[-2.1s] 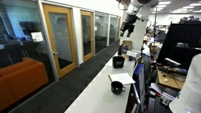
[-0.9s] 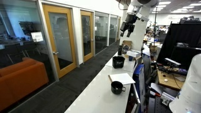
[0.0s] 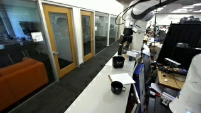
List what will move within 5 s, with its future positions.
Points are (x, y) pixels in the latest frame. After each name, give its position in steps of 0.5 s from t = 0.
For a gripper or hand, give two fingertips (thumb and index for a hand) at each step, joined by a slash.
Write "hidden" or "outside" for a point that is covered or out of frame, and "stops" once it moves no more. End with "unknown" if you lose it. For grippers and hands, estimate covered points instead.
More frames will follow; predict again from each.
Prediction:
hand on the left: outside outside outside outside (9, 91)/(8, 94) (18, 96)/(15, 98) (26, 87)/(24, 88) (30, 84)/(28, 85) (36, 80)/(34, 82) (51, 75)/(49, 77) (65, 70)/(64, 71)
hand on the right: outside outside outside outside outside outside (42, 74)/(44, 76) (44, 73)/(46, 75) (46, 72)/(47, 74) outside outside
gripper: (127, 47)/(121, 48) (127, 55)/(121, 56) (125, 61)/(119, 63) (125, 67)/(118, 69) (125, 72)/(119, 74) (125, 74)/(118, 76) (125, 74)/(118, 76) (127, 79)/(120, 82) (127, 82)/(120, 86) (121, 83)/(115, 87) (119, 83)/(113, 87)

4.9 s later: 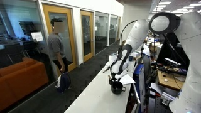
black mug: (117, 88) (118, 88) (118, 88) (119, 88) (120, 88) (120, 88) (121, 88) (122, 87) (121, 88) (119, 88) (117, 87)
black and white marker: (117, 88) (117, 88) (117, 88) (118, 87) (118, 87) (118, 86) (119, 87) (121, 86) (120, 86) (117, 82) (114, 77)
hand on the left: (64, 71)/(62, 72) (73, 65)/(72, 67) (82, 60)/(81, 61) (88, 56)/(87, 57) (89, 54)/(88, 55) (88, 54)/(87, 55) stops
gripper: (118, 83)/(113, 87) (121, 84)/(116, 87) (121, 86)/(117, 88) (121, 87)/(119, 89) (120, 88)/(120, 88) (122, 87)/(120, 89) (124, 86)/(120, 90) (124, 87)/(120, 90) (123, 89)/(122, 91) (120, 86)/(119, 87) (115, 78)/(114, 79)

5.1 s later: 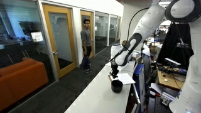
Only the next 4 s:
black and white marker: (113, 76) (114, 84) (115, 92) (113, 95) (110, 98) stops
hand on the left: (86, 54)/(85, 55) (88, 53)/(87, 54) (89, 52)/(88, 53) (94, 51)/(93, 52) (99, 50)/(99, 51) (103, 49)/(102, 50) (107, 47)/(106, 49) (112, 44)/(111, 45) (117, 40)/(117, 41)
gripper: (115, 77)/(114, 78) (117, 87)/(117, 89) (118, 94)/(117, 96) (114, 97)/(114, 98) (113, 99)/(112, 101) (112, 97)/(111, 102) (111, 91)/(108, 98) (115, 83)/(111, 89) (120, 78)/(115, 84)

